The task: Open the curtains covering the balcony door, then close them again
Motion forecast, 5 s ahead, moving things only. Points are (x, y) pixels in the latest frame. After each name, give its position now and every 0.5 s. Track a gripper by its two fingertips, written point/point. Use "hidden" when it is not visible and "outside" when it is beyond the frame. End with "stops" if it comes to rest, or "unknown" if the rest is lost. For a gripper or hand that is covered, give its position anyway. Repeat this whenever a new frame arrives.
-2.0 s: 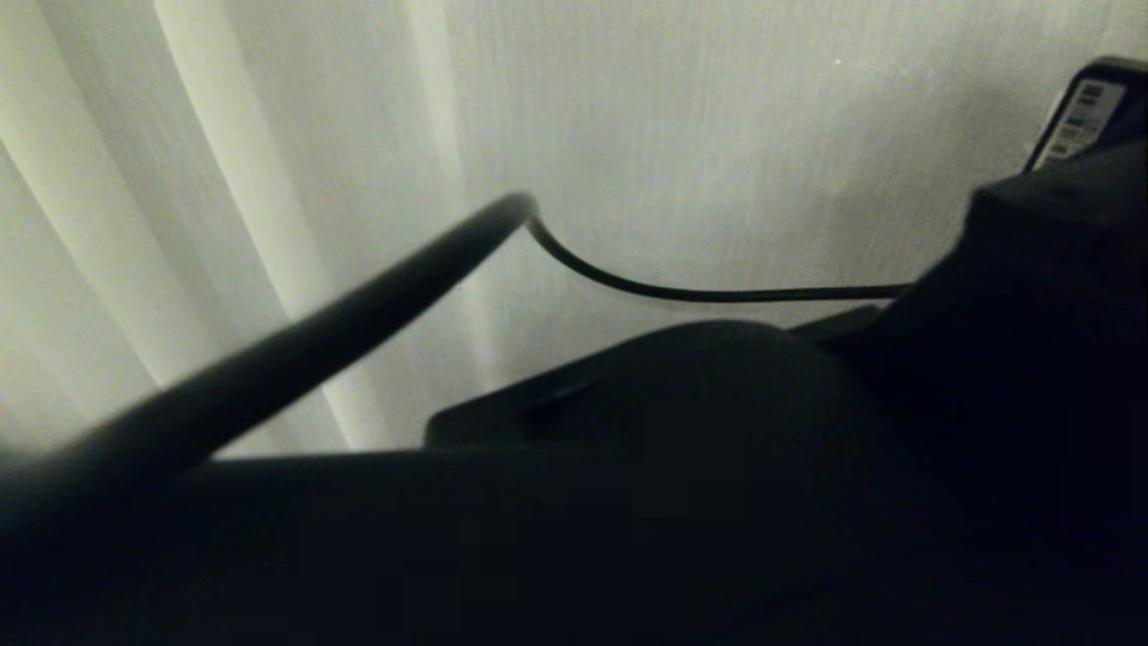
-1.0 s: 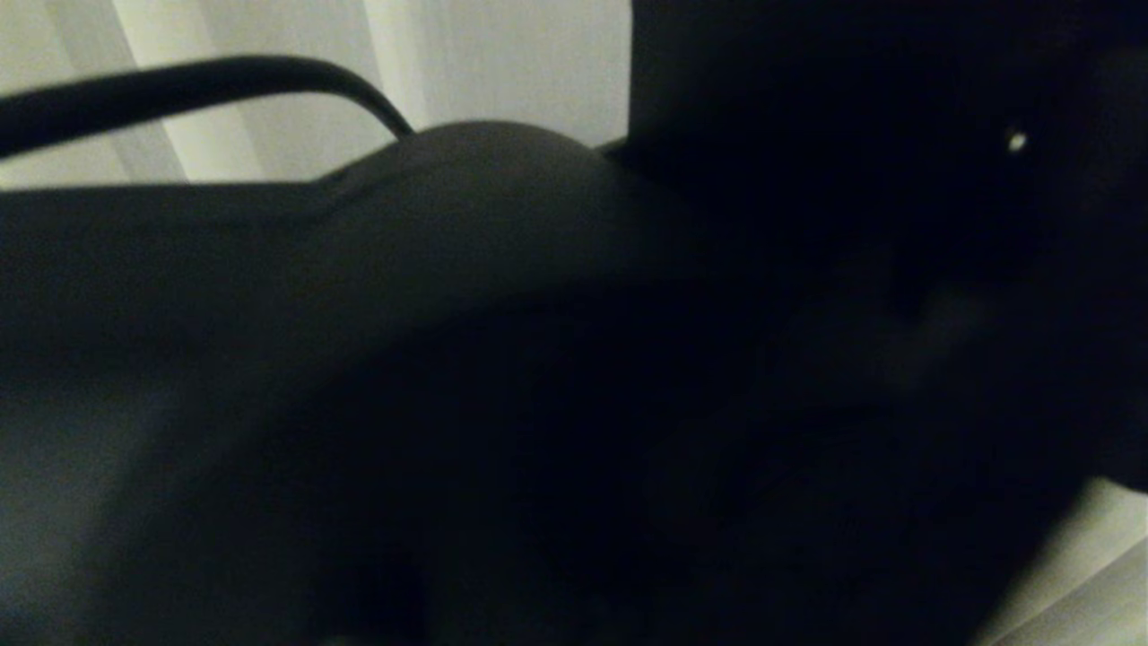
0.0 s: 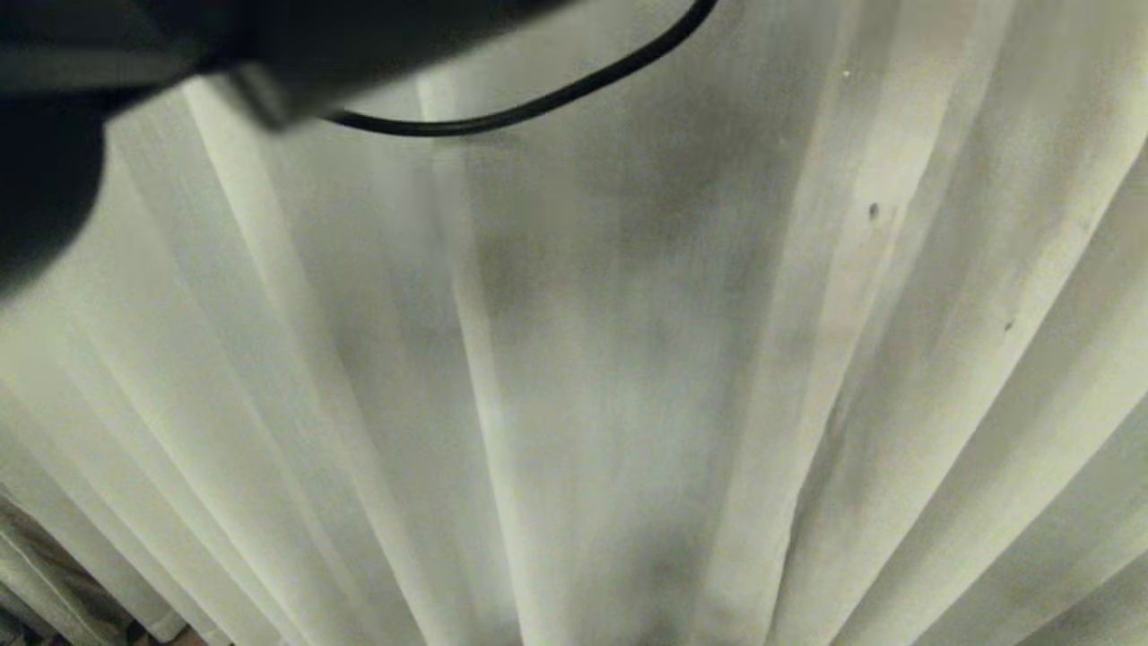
white sheer curtain panel: (457, 301) (408, 301) (395, 301) (406, 301) (412, 301) (406, 301) (420, 301) (438, 301) (448, 301) (446, 301) (437, 301)
left gripper: outside outside outside outside outside outside (816, 14)/(872, 25) (867, 72)/(929, 89) (939, 115)/(999, 133) (887, 146)/(961, 166) (700, 209)/(820, 239)

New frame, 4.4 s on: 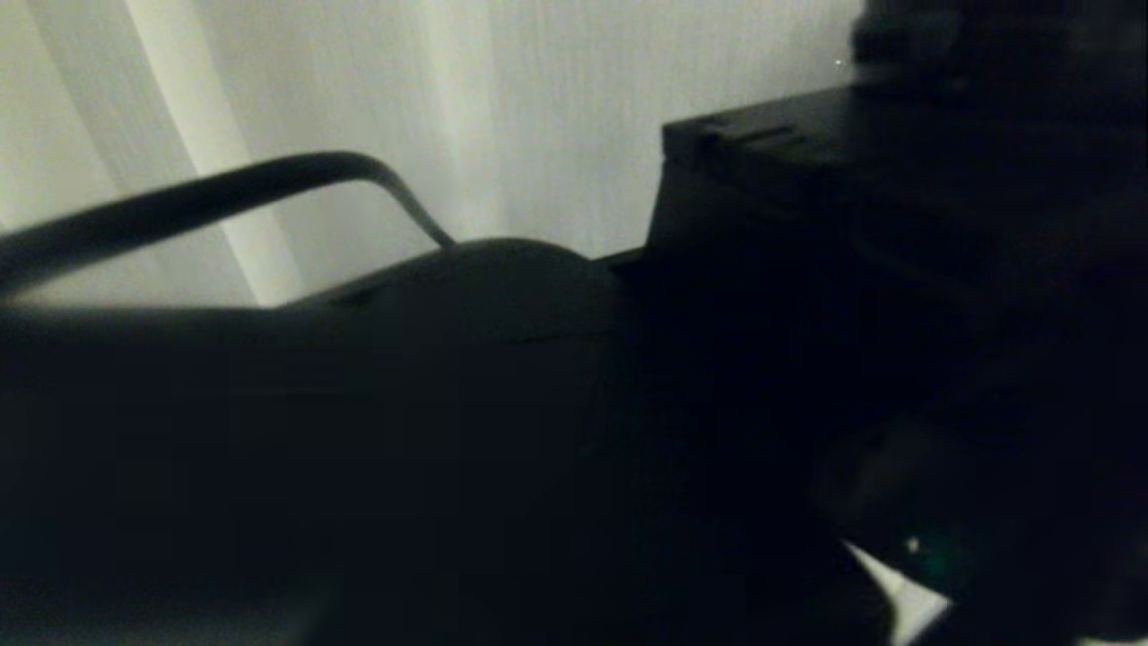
white sheer curtain panel: (448, 301) (438, 301) (435, 301) (433, 301) (430, 301) stops
left gripper: (924, 135)/(987, 153) (739, 190)/(860, 220) (542, 297)/(627, 324) (345, 407)/(386, 430) (174, 502)/(178, 522) outside outside outside outside outside outside

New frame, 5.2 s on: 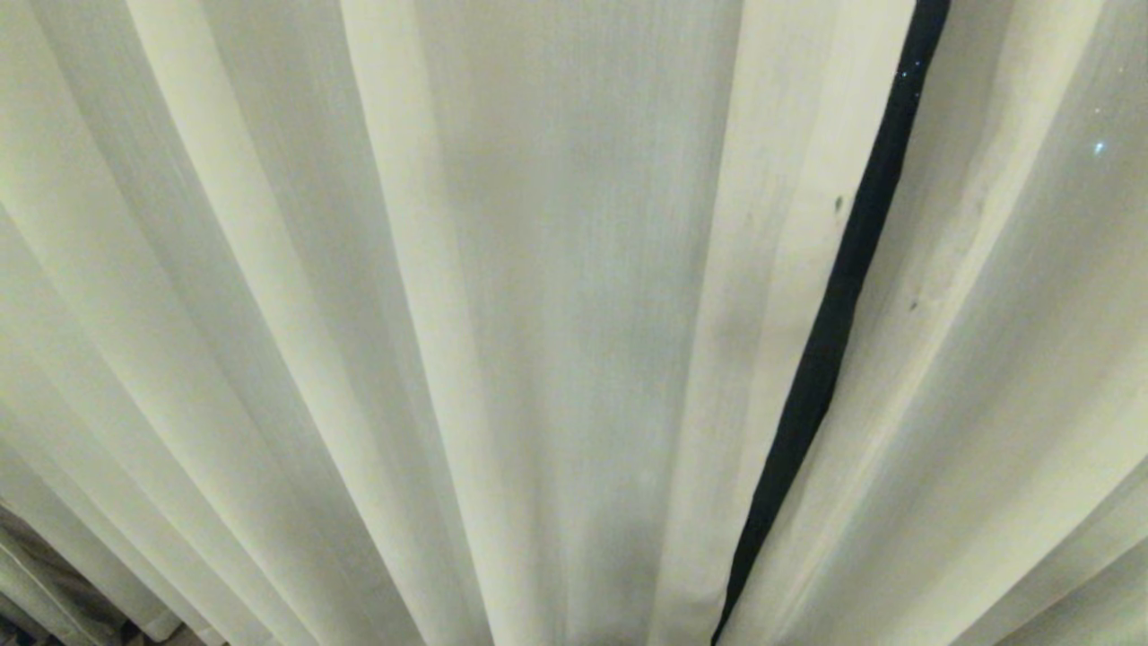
white sheer curtain panel: (422, 301) (422, 301) (425, 301) (419, 303) (386, 307) (353, 312) (334, 315) (321, 318) (287, 327) stops
thick beige curtain: (39, 596) (39, 596) (42, 593) (45, 589) hidden hidden hidden (18, 623) hidden hidden hidden

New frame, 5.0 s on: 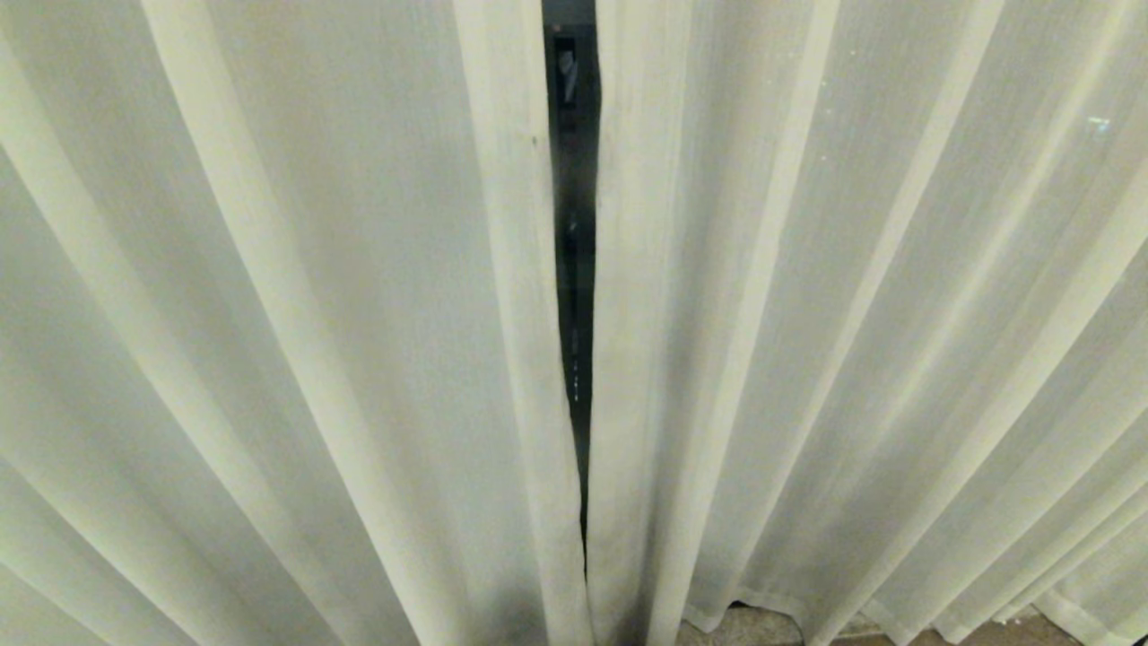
white sheer curtain panel: (282, 327) (282, 327) (282, 327) (283, 326) (302, 324) (365, 315) (431, 310) (497, 305) (549, 309) (561, 312) (561, 312)

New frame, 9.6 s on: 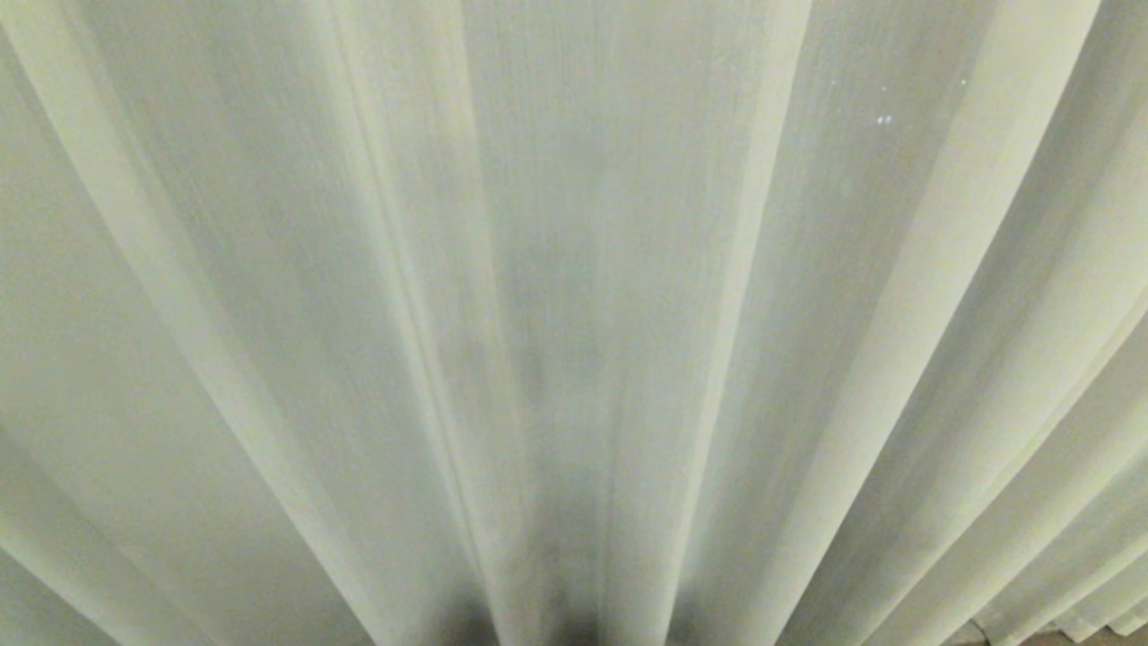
white sheer curtain panel: (561, 312) (563, 311) (565, 310) (570, 308) (585, 301) (617, 295) (658, 293) (696, 293) (733, 293) (758, 293) (768, 293)
thick beige curtain: hidden hidden (27, 616) (52, 596) (81, 526) (115, 474) (155, 423) (188, 381) (216, 358) (232, 349) (240, 345)
left gripper: outside outside outside outside outside outside (93, 25)/(122, 22) (161, 34)/(191, 26) (268, 57)/(298, 48) (332, 68)/(363, 59) (362, 74)/(393, 65)

